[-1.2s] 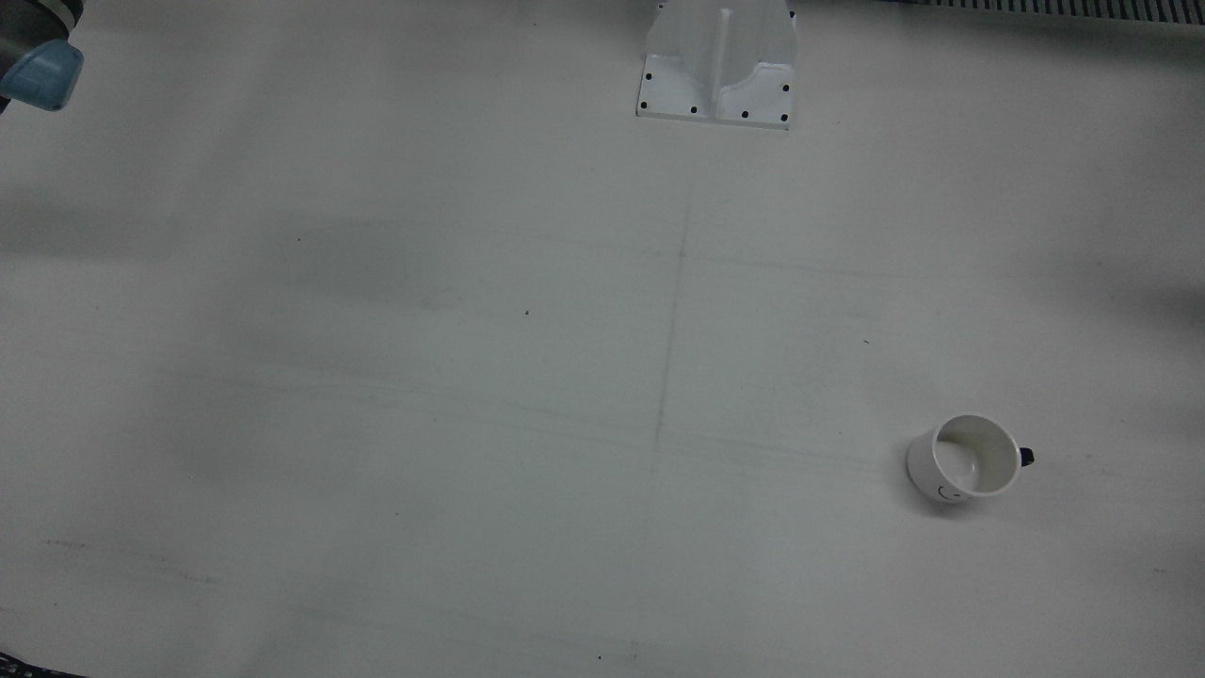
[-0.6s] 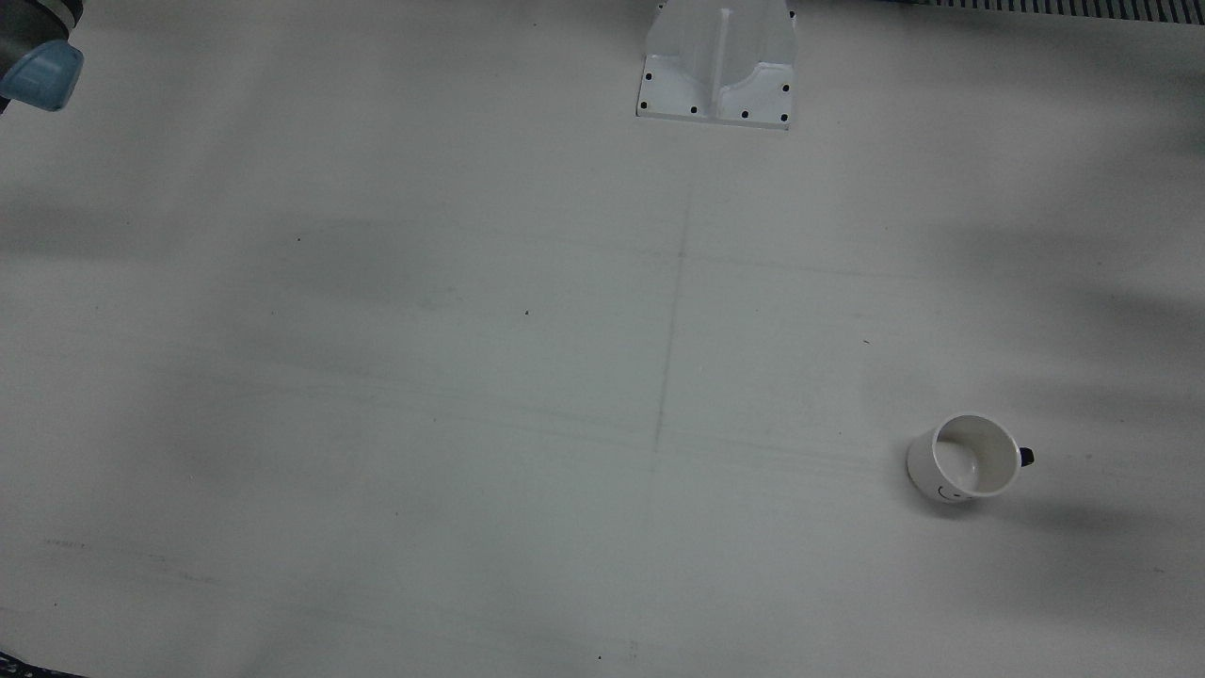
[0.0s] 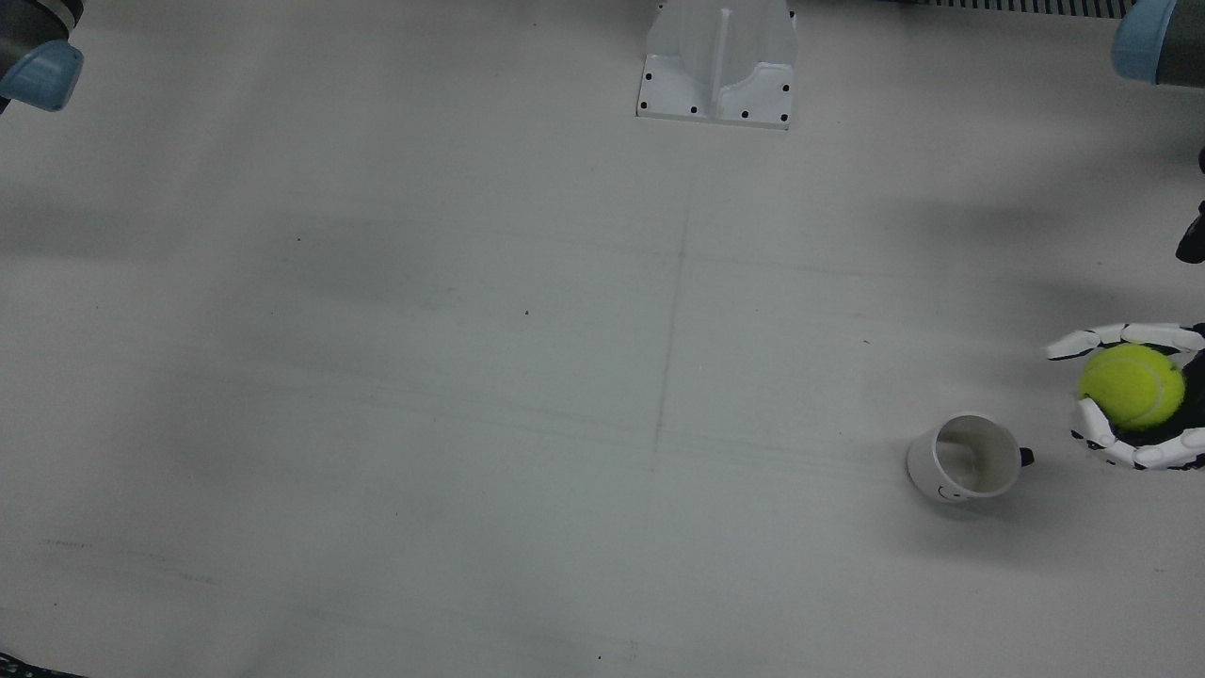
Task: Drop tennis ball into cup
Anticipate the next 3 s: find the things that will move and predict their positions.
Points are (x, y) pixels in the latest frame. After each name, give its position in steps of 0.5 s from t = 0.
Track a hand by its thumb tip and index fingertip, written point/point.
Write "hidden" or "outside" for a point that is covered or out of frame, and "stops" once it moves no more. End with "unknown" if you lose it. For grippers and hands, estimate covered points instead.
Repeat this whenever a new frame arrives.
yellow-green tennis ball: (1132, 386) (1093, 387) (1076, 384) (1050, 398) (1000, 435) (968, 459) (966, 461)
five-fingered robot hand: (1047, 354)/(1084, 399) (1014, 357)/(1049, 401) (999, 355)/(1032, 396) (1000, 353)/(1037, 429) (1008, 355)/(1057, 510) (1013, 356)/(1069, 559) outside

